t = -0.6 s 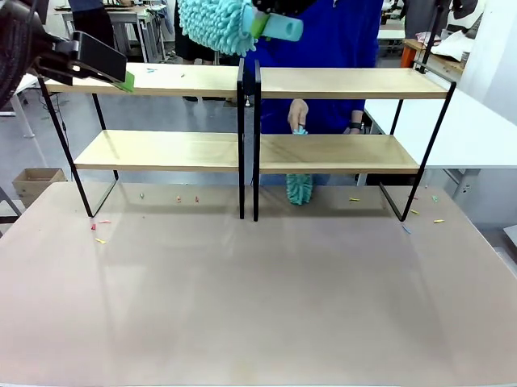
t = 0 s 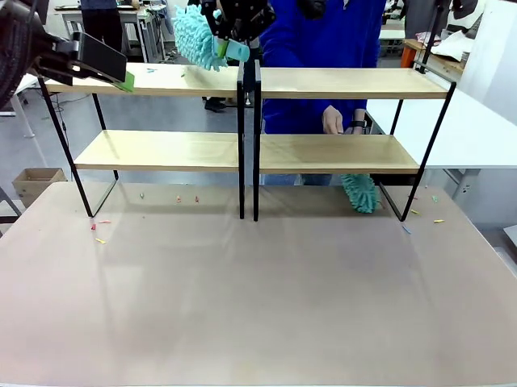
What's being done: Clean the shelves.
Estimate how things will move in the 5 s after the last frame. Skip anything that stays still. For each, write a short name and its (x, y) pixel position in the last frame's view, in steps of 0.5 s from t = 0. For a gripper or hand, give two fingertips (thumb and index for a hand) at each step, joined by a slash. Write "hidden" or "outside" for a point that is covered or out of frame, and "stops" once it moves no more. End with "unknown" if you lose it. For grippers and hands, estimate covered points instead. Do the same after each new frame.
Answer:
turquoise chenille duster with plastic handle: (208, 38) (196, 46) (184, 55) (198, 60) (213, 43) hidden (454, 4) hidden hidden hidden hidden
teal fluffy duster: (355, 173) (364, 164) (373, 155) (315, 153) (260, 167) hidden (223, 181) (213, 152) (221, 166) (180, 173) (134, 177)
small blue scrap: (151, 70) hidden hidden (130, 255) stops
small green scrap: (183, 75) hidden hidden (191, 235) stops
right gripper: (220, 56)/(228, 57) (215, 60)/(224, 62) (211, 65)/(221, 68) (255, 58)/(264, 64) (282, 45)/(289, 55) outside outside outside outside outside outside
hand on the left: (340, 131)/(334, 135) (339, 124)/(335, 130) (338, 118)/(336, 126) (285, 120)/(287, 129) (255, 148)/(253, 155) (234, 173)/(230, 179) (223, 177)/(220, 184) (199, 117)/(199, 127) (219, 122)/(215, 129) (205, 128)/(200, 135) (177, 134)/(173, 141)
hand on the right: (343, 135)/(347, 146) (346, 138)/(349, 148) (348, 140)/(351, 151) (352, 155)/(354, 166) (335, 167)/(332, 176) (323, 175)/(322, 183) (317, 177)/(318, 185) (310, 169)/(312, 178) (303, 161)/(305, 171) (306, 160)/(308, 170) (309, 162)/(310, 171)

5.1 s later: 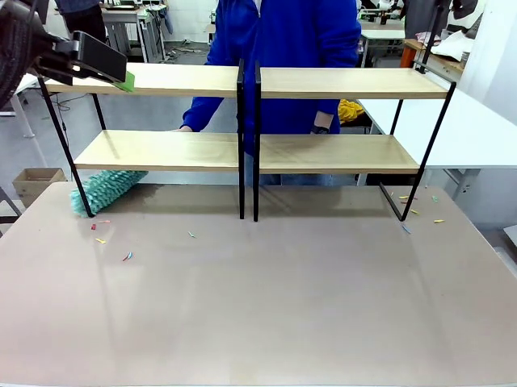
turquoise chenille duster with plastic handle: hidden hidden hidden hidden hidden (361, 234) (357, 267) (362, 268) stops
teal fluffy duster: (124, 178) (171, 179) (217, 179) hidden hidden hidden hidden (262, 182) hidden hidden (273, 181)
left gripper: (132, 79)/(131, 90) (137, 84)/(135, 95) (141, 88)/(139, 100) (122, 108)/(118, 128) (87, 138)/(80, 173) (58, 161)/(49, 208) (54, 158)/(45, 206) stops
right gripper: outside outside outside outside outside (431, 251)/(431, 240) (446, 248)/(437, 236) (497, 221)/(478, 215) (515, 219)/(494, 208) stops
hand on the left: (171, 135)/(168, 143) (195, 147)/(192, 155) (220, 160)/(216, 167) (230, 169)/(226, 175) (231, 174)/(226, 180) (233, 179)/(228, 184) (242, 176)/(238, 182) (255, 172)/(251, 178) (256, 174)/(252, 182) (258, 171)/(254, 178) (260, 167)/(256, 173)
hand on the right: (309, 162)/(311, 172) (308, 167)/(311, 175) (307, 173)/(311, 179) (312, 175)/(316, 181) (322, 176)/(324, 183) (329, 177)/(330, 184) (330, 177)/(331, 184) (338, 177)/(340, 186) stops

